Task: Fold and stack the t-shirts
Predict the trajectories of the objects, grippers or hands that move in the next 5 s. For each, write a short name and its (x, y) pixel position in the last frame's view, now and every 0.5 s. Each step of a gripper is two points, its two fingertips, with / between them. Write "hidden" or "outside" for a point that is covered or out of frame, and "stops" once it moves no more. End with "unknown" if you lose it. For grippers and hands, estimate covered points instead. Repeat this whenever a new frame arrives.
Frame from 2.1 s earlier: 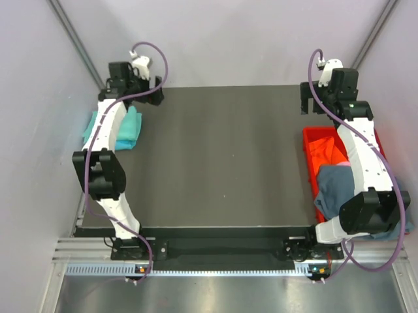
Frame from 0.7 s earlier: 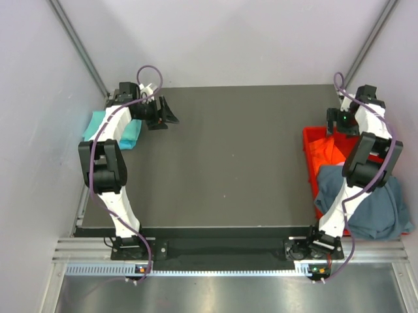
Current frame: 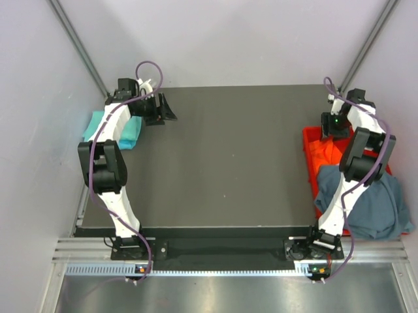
orange t-shirt: (332, 156) (331, 157) (335, 137) (292, 98) (267, 76) (254, 80) (252, 131) (282, 111) (249, 123) stops
grey-blue t-shirt: (362, 202) (362, 202) (362, 202) (349, 183) (342, 173) stops
robot's left gripper: (165, 123)/(177, 119) (165, 122)/(177, 118) (161, 115)/(175, 113) (147, 99)/(167, 97) (144, 103)/(164, 101) (145, 102)/(165, 100) (147, 102)/(167, 101) (147, 102)/(167, 101) (138, 100)/(160, 100) (167, 124)/(184, 126) (173, 134)/(187, 133)
robot's right gripper: (321, 141)/(332, 141) (327, 147)/(329, 147) (344, 97)/(344, 97) (291, 23)/(291, 23) outside outside (292, 57)/(292, 57) (289, 29)/(289, 29) (214, 80)/(228, 66) (265, 98)/(280, 91) (268, 108)/(283, 103)

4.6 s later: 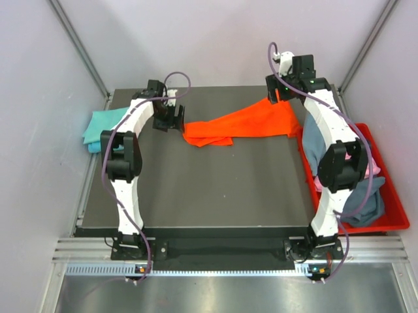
orange t-shirt: (247, 124) (247, 124) (247, 124) (246, 121) (242, 118) (232, 117) (229, 120) (242, 123) (245, 120) stops
robot's left gripper: (168, 131)/(184, 132) (175, 132)/(188, 131) (178, 131)/(186, 131) (179, 129)/(179, 129) (160, 86)/(160, 86) (161, 104)/(173, 103) (178, 132)/(188, 133) (207, 145)/(215, 152) (221, 158)/(228, 167) (228, 151)/(235, 159) (230, 155)/(233, 159)
robot's right gripper: (268, 99)/(285, 93) (271, 112)/(286, 108) (280, 115)/(295, 112) (285, 110)/(286, 110) (279, 78)/(279, 78) (235, 76)/(236, 76) (260, 70)/(260, 70) (275, 80)/(275, 80) (283, 77)/(284, 77) stops

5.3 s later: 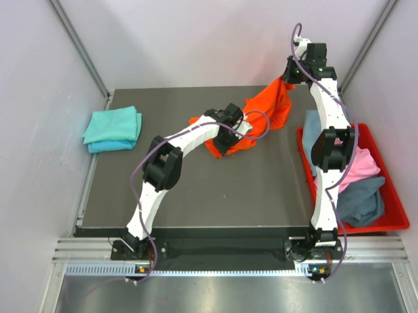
orange t-shirt: (246, 120) (244, 122) (253, 129) (223, 147) (220, 149) (219, 148) (219, 147) (219, 147) (218, 145) (216, 130) (223, 108)
robot's left gripper: (223, 155)/(223, 155) (190, 112)/(190, 112) (172, 90)/(172, 90) (179, 105)/(179, 105) (181, 114)/(181, 114) (168, 106)/(168, 106) (170, 109)/(170, 109) (169, 108)/(169, 108) (168, 108)/(168, 108) (164, 86)/(164, 86) (156, 55)/(156, 55)
robot's right gripper: (282, 79)/(282, 79) (286, 92)/(286, 92) (296, 79)/(297, 79) (274, 111)/(286, 106) (247, 159)/(249, 149) (239, 184)/(239, 176) (233, 187)/(233, 180) (236, 187)/(236, 180) (237, 179)/(237, 179) (258, 95)/(258, 94) (283, 51)/(284, 50)

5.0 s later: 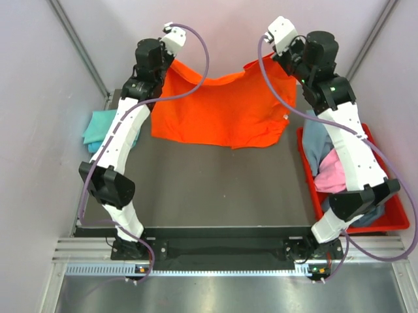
orange t-shirt: (223, 107) (235, 99) (236, 103) (235, 112) (238, 132) (237, 162) (227, 155) (222, 132) (225, 119) (233, 120) (227, 121)
robot's left gripper: (156, 54)/(156, 54) (128, 51)/(128, 51) (121, 65)/(121, 65) (110, 57)/(110, 57) (107, 69)/(107, 69) (151, 123)/(151, 123) (159, 112)/(159, 112) (159, 95)/(159, 95) (126, 72)/(126, 72) (124, 80)/(124, 80) (141, 65)/(141, 65)
robot's right gripper: (285, 50)/(285, 50) (334, 45)/(334, 45) (339, 46)/(339, 46) (373, 56)/(374, 56) (384, 71)/(385, 71) (311, 88)/(311, 88) (277, 87)/(277, 87) (276, 69)/(277, 69) (309, 54)/(309, 54) (330, 62)/(330, 62) (299, 42)/(299, 42)

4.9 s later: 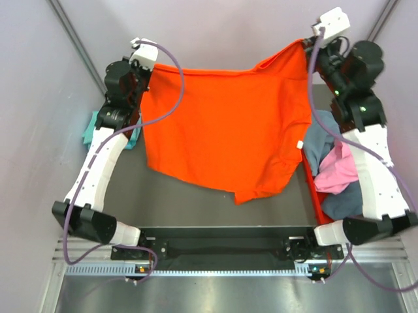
orange t-shirt: (226, 127) (235, 82) (236, 94) (230, 144) (224, 164) (220, 155) (216, 146) (215, 149) (214, 145) (214, 152) (214, 159)
robot's left gripper: (139, 65)/(139, 65) (127, 53)/(127, 53) (102, 57)/(102, 57) (137, 74)/(137, 74) (167, 124)/(167, 124) (164, 99)/(164, 99) (159, 104)/(159, 104) (156, 108)/(156, 108) (151, 99)/(151, 99) (150, 118)/(150, 118) (149, 126)/(149, 126)
robot's right gripper: (303, 40)/(304, 40) (324, 24)/(325, 23) (380, 38)/(381, 38) (317, 51)/(317, 51) (265, 105)/(265, 105) (262, 78)/(262, 78) (262, 77)/(262, 77) (253, 86)/(254, 86) (263, 84)/(263, 84) (268, 102)/(268, 102) (266, 119)/(266, 119)

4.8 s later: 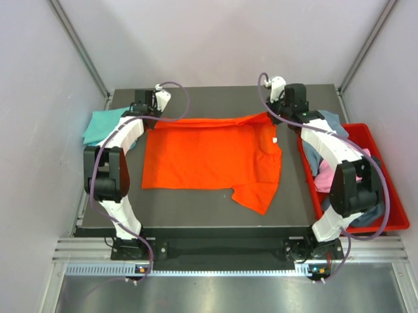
robot's left gripper: (149, 122)/(149, 122) (151, 135)/(151, 135) (149, 144)/(152, 145) (141, 141)/(153, 146) (149, 148)/(158, 149) (150, 154)/(157, 153) (144, 152)/(152, 151) (148, 153)/(153, 152) (148, 150)/(148, 150) (141, 151)/(143, 150) (131, 145)/(144, 145)
robot's right gripper: (268, 114)/(268, 114) (266, 128)/(266, 128) (266, 141)/(266, 140) (264, 141)/(272, 136) (263, 146)/(271, 141) (258, 141)/(265, 137) (258, 148)/(265, 144) (260, 150)/(266, 146) (259, 150)/(265, 146) (259, 153)/(265, 150) (262, 152)/(268, 147)

